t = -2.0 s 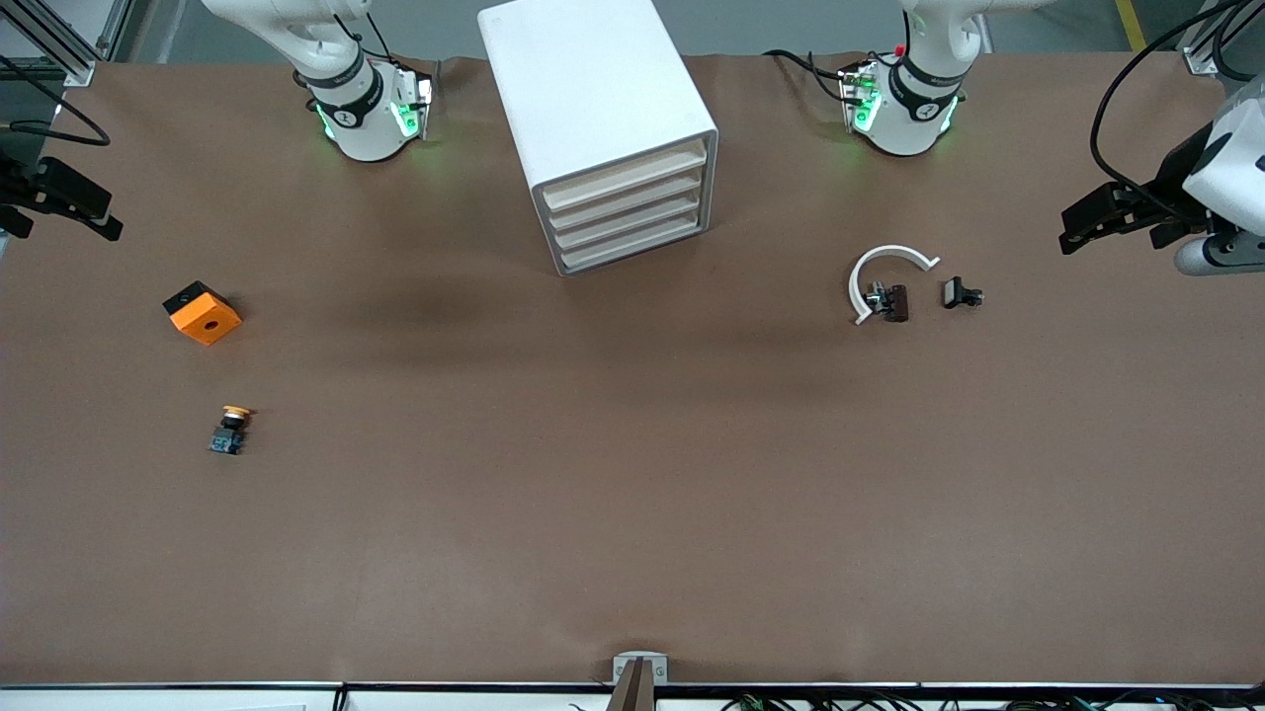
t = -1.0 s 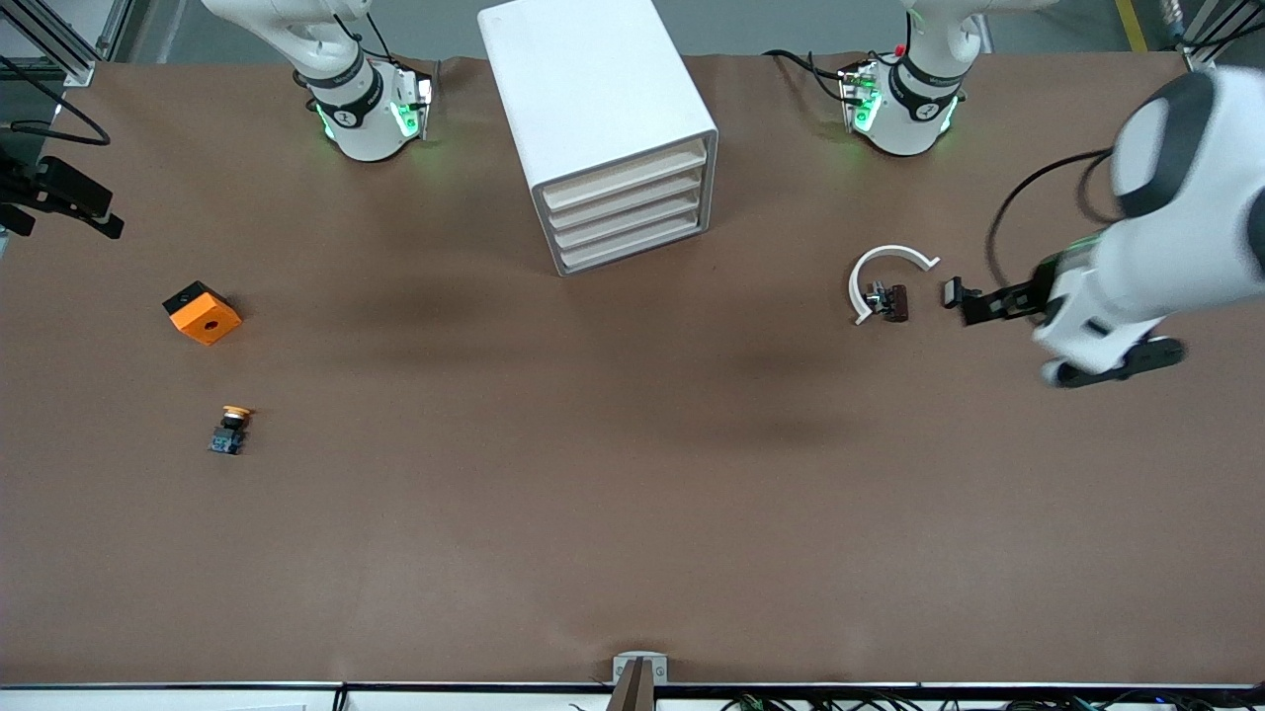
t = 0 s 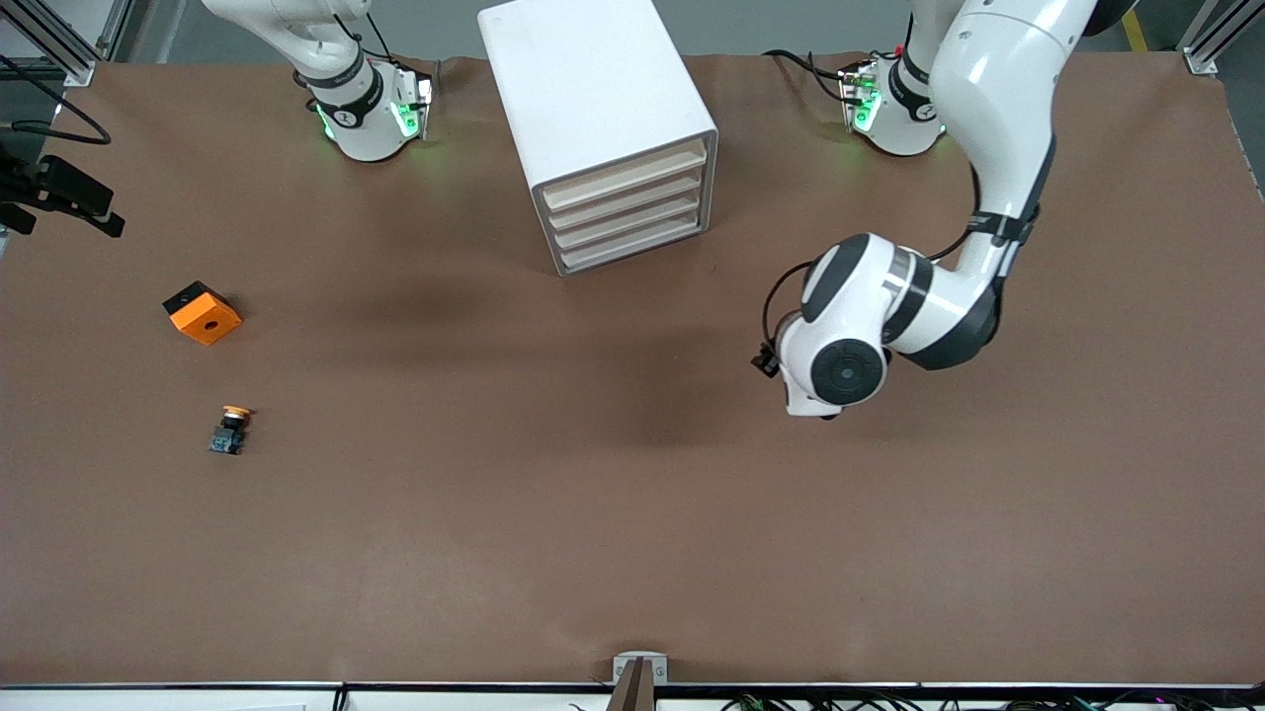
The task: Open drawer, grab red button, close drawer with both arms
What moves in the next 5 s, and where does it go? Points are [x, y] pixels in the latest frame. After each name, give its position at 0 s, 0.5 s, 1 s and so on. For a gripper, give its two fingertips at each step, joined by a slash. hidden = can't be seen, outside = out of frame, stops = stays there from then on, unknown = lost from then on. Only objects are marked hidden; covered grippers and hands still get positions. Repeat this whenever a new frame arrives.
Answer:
white drawer: [613, 148] [613, 148] [613, 148] [613, 148] [613, 148] [613, 148] [613, 148] [613, 148] [613, 148] [618, 163] [629, 198]
robot's left gripper: [765, 345]/[804, 303] [716, 323]/[741, 275] [684, 300]/[704, 250] [662, 285]/[677, 233] [645, 266]/[655, 214] [642, 264]/[644, 217] [629, 249]/[628, 213] [623, 228]/[623, 193] [619, 210]/[619, 194] [621, 206]/[621, 198] [642, 246]/[642, 239]

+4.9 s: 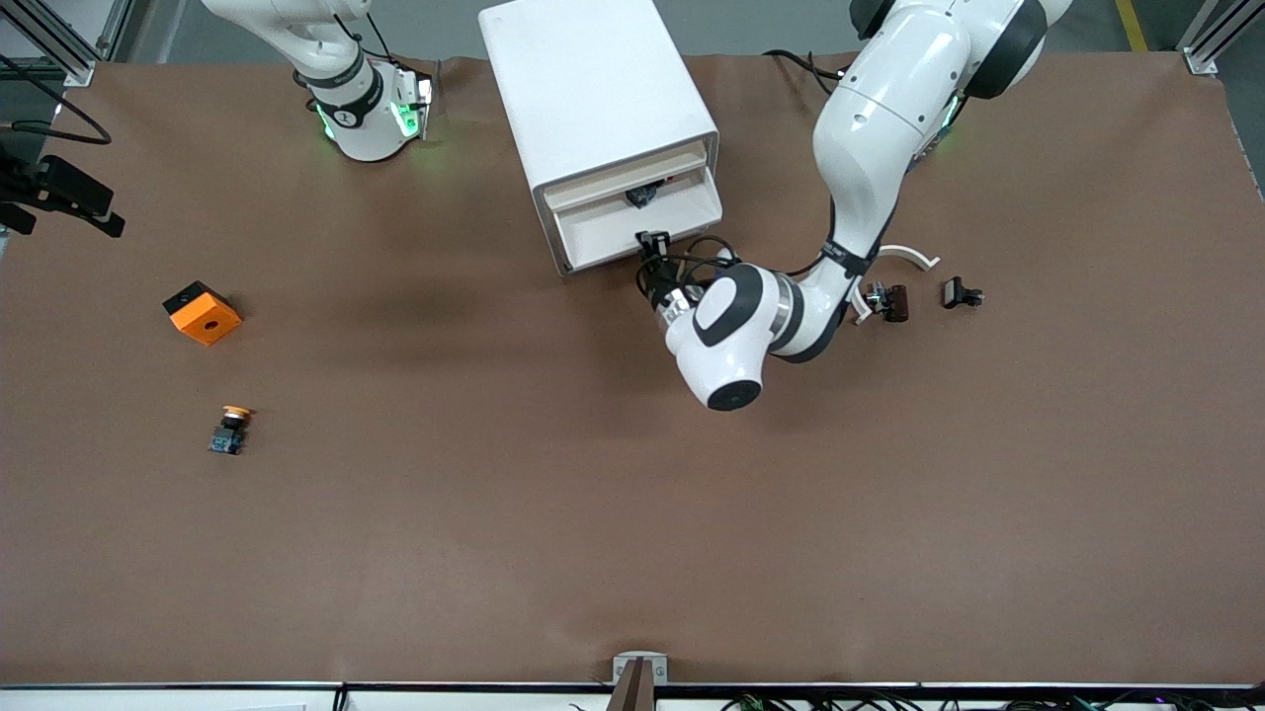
white drawer: [629, 196] [633, 209] [637, 223] stops
red push button: [650, 188] [655, 201] [660, 214] [662, 219] [662, 219] [662, 219] [662, 219] [662, 219] hidden hidden hidden
robot's left gripper: [639, 240]/[638, 232] [651, 265]/[651, 257] [679, 323]/[681, 283] [739, 357]/[763, 305] [819, 373]/[865, 325] [904, 361]/[963, 318] [990, 341]/[1061, 314] [1004, 327]/[1079, 309] stops
robot's right gripper: [35, 227]/[118, 230] [58, 247]/[136, 250] [104, 305]/[174, 310] [192, 300]/[256, 319] [422, 252]/[479, 285] [545, 228]/[598, 261] [601, 234]/[649, 265] [624, 224]/[670, 253] [632, 216]/[677, 246] stops

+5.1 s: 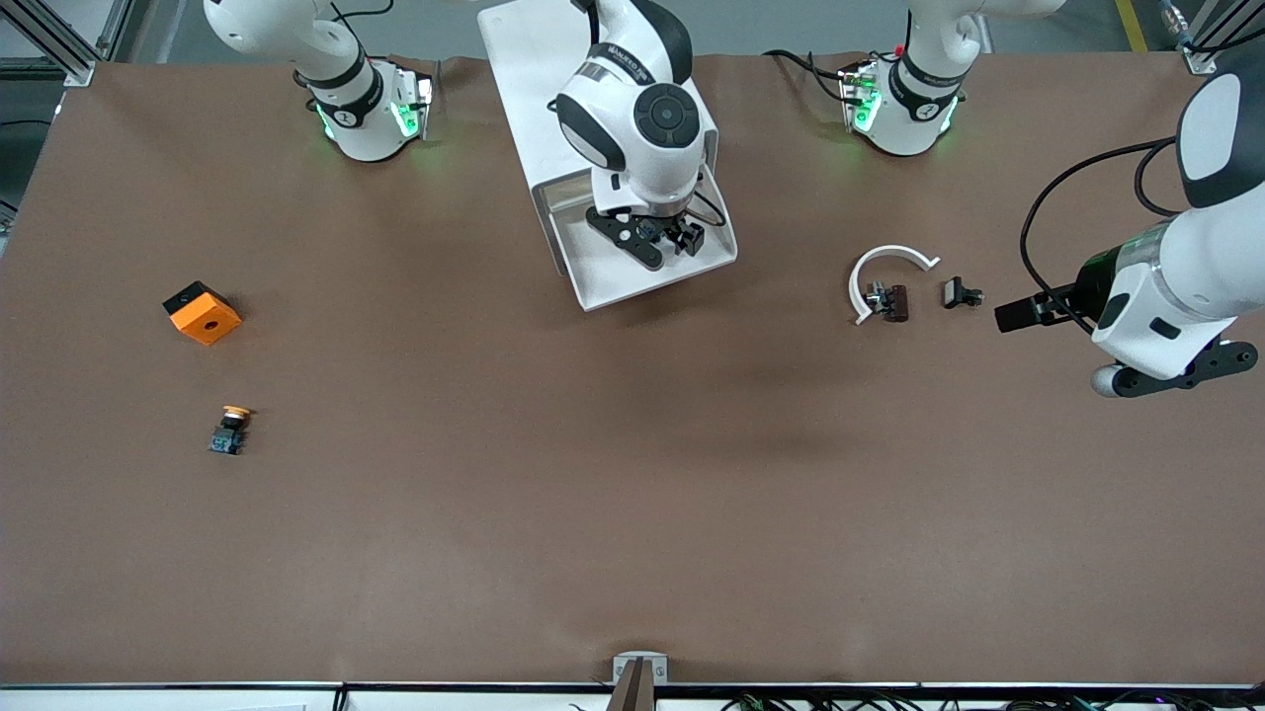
white drawer: [638, 229] [638, 229] [638, 229] [638, 229] [638, 229] [638, 229] [638, 229] [637, 224] [629, 198] [619, 167] [613, 148]
red push button: hidden hidden hidden hidden [495, 371] [425, 402] [355, 433] [297, 456] [290, 447] [289, 437] [291, 433]
robot's left gripper: [1001, 322]/[1075, 304] [999, 338]/[1072, 320] [948, 362]/[1016, 349] [880, 360]/[944, 351] [801, 359]/[860, 347] [726, 352]/[780, 339] [680, 339]/[733, 327] [658, 326]/[709, 314] [627, 288]/[677, 275] [608, 247]/[658, 237] [598, 229]/[648, 218]
robot's right gripper: [634, 217]/[677, 248] [647, 226]/[666, 240] [658, 228]/[677, 242] [615, 285]/[637, 299] [470, 388]/[494, 398] [359, 449]/[383, 456] [302, 467]/[325, 474] [272, 469]/[294, 475] [269, 457]/[290, 461] [273, 447]/[294, 452] [275, 443]/[296, 447]

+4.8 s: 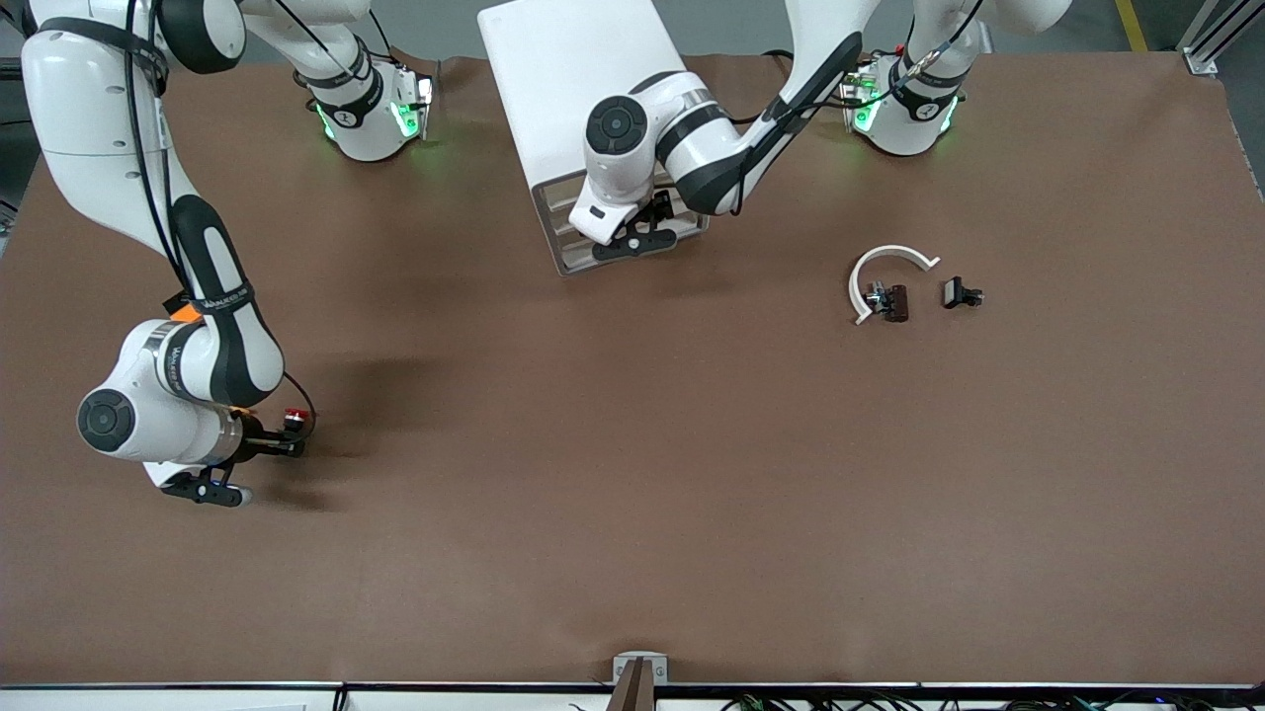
robot's left gripper: [600, 234]/[650, 223] [598, 229]/[648, 218] [617, 272]/[667, 257] [717, 372]/[768, 346] [843, 393]/[900, 359] [951, 350]/[1023, 326] [1032, 252]/[1110, 238] [1057, 206]/[1135, 195] stops
robot's right gripper: [275, 443]/[296, 447] [273, 439]/[303, 445] [250, 442]/[300, 450] [200, 425]/[259, 431] [121, 354]/[191, 361] [94, 348]/[169, 350] [67, 331]/[145, 333] [57, 330]/[138, 332] [6, 279]/[86, 286] [7, 259]/[81, 264] [44, 230]/[122, 233]

